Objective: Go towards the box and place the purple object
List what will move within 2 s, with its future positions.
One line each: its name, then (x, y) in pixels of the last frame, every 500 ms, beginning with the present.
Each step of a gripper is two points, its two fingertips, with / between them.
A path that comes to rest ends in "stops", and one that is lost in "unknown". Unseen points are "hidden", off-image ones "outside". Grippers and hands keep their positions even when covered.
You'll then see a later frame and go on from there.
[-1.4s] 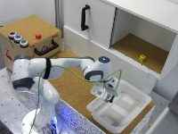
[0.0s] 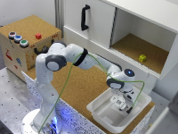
gripper: (126, 105)/(121, 101) (124, 101)/(115, 95) (118, 94)/(107, 88) (114, 94)/(103, 88) (113, 88)/(102, 83)

